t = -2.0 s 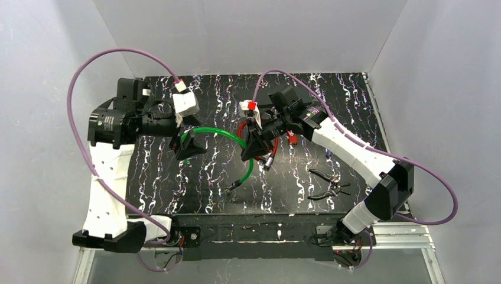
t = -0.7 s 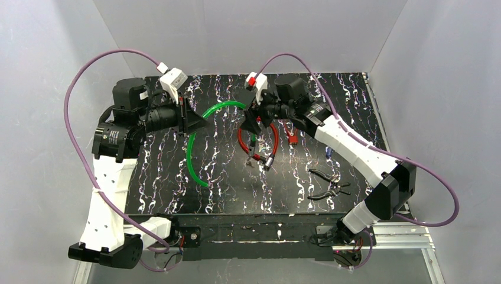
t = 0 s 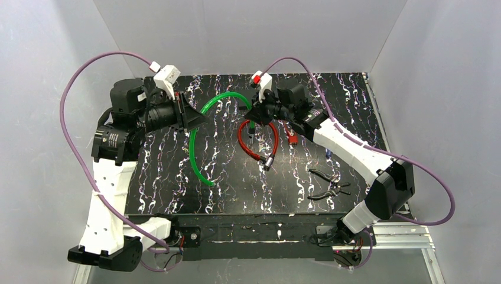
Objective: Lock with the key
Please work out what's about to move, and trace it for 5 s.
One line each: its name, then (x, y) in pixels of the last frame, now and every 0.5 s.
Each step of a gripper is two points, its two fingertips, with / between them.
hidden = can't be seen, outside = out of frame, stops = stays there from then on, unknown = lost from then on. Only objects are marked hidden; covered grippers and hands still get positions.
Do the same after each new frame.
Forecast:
green cable lock: (218, 129) (228, 110) (229, 102) (234, 98) (233, 97) (237, 100) (240, 99) (239, 94) (244, 91) (251, 90) (255, 90)
small metal key: (251, 137) (254, 132) (253, 128) (255, 126) (253, 126) (255, 123) (257, 124) (253, 131) (250, 135) stops
left gripper: (207, 120)/(206, 117) (218, 140)/(215, 136) (221, 151)/(217, 147) (217, 159)/(209, 153) (219, 145)/(215, 140) (221, 149)/(218, 144) (223, 147)/(220, 143) (224, 128)/(221, 124) (232, 118)/(229, 113) (242, 115)/(238, 111) (245, 115)/(242, 110)
right gripper: (246, 117)/(254, 121) (253, 104)/(259, 108) (254, 99)/(260, 104) (257, 96)/(262, 100) (256, 94)/(261, 99) (259, 88)/(264, 93) (263, 88)/(267, 93) (260, 99)/(264, 104) (258, 103)/(262, 108) stops

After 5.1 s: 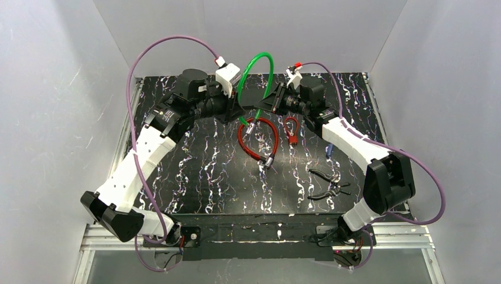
green cable lock: (255, 90) (257, 91) (261, 93) (265, 97) (269, 101) (271, 104) (265, 98) (264, 96) (266, 97) stops
left gripper: (246, 115)/(243, 110) (248, 115)/(245, 110) (252, 116)/(249, 111) (255, 120)/(252, 115) (260, 126)/(258, 121) (263, 133)/(262, 127) (258, 127)/(255, 122) (249, 126)/(246, 120) (240, 133)/(238, 129) (238, 145)/(236, 140) (239, 149)/(237, 144)
right gripper: (257, 104)/(261, 108) (257, 104)/(261, 108) (259, 105)/(263, 109) (262, 107)/(266, 112) (264, 108)/(267, 113) (265, 109)/(268, 114) (261, 108)/(264, 113) (259, 110)/(262, 115) (261, 113)/(264, 118) (263, 114)/(265, 118) (265, 114)/(268, 118)

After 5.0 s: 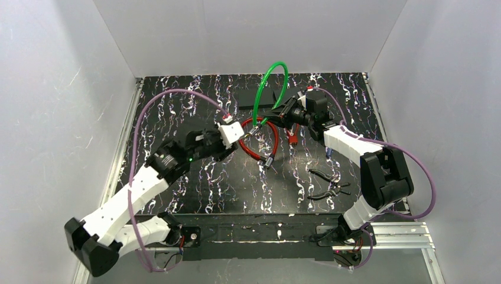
small metal key: (247, 137) (247, 137) (248, 137) (249, 139) (252, 142) (253, 146) (249, 143) stops
left gripper: (239, 149)/(237, 144) (245, 146)/(244, 141) (248, 144)/(246, 140) (250, 145)/(248, 141) (252, 145)/(249, 141) (253, 148)/(250, 145) (246, 148)/(233, 144) (244, 144)/(239, 139) (260, 133)/(257, 127) (261, 126)/(259, 122) (258, 128)/(256, 123)

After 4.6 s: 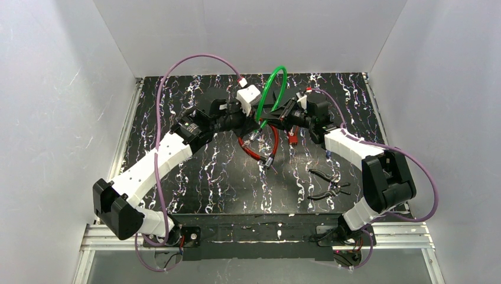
left gripper: (261, 127)/(258, 122) (258, 128)/(256, 123) (256, 131)/(254, 125) (256, 138)/(253, 132) (253, 150)/(250, 144) (256, 149)/(252, 143) (254, 145)/(251, 141) stops

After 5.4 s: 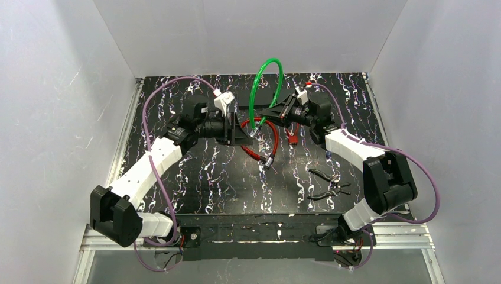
green cable lock: (265, 95) (265, 97) (261, 97) (261, 101) (261, 102) (264, 98) (273, 79) (257, 95) (237, 115) (217, 136) (213, 142)
small metal key: (250, 139) (249, 143) (247, 144) (248, 147) (250, 147) (248, 153) (243, 170) (220, 156) (195, 137) (170, 118) (174, 121)
left gripper: (254, 144)/(252, 137) (254, 122)/(250, 117) (255, 116)/(253, 112) (250, 134)/(248, 130) (250, 148)/(248, 144) (249, 154)/(247, 151) (243, 170)/(241, 167) (220, 156)/(218, 153) (194, 139)/(193, 135) (167, 121)/(168, 117) (171, 123)/(172, 119)
right gripper: (261, 112)/(264, 118) (261, 115)/(264, 120) (261, 118)/(264, 123) (261, 118)/(264, 123) (262, 118)/(266, 124) (265, 115)/(269, 120) (274, 98)/(278, 103) (263, 110)/(267, 115) (248, 127)/(253, 130) (234, 144)/(239, 146) (228, 140)/(237, 143)

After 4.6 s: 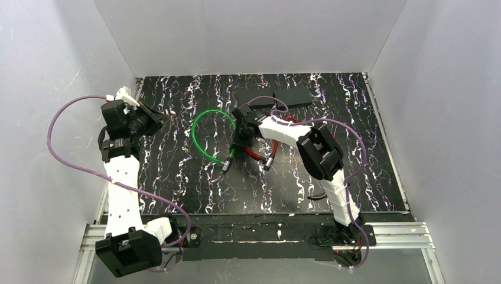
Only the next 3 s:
small metal key: (167, 115) (175, 122) (183, 129) (198, 138) (210, 145) (212, 147) (214, 148)
left gripper: (164, 118)/(164, 115) (172, 124)/(173, 120) (180, 129)/(181, 126) (196, 137)/(197, 134) (209, 144)/(212, 143) (205, 142)/(214, 143) (199, 138)/(216, 140)
right gripper: (232, 146)/(237, 148) (227, 140)/(237, 142) (222, 133)/(238, 136) (253, 121)/(267, 125) (293, 120)/(302, 124) (296, 127)/(308, 131) (301, 126)/(315, 129)

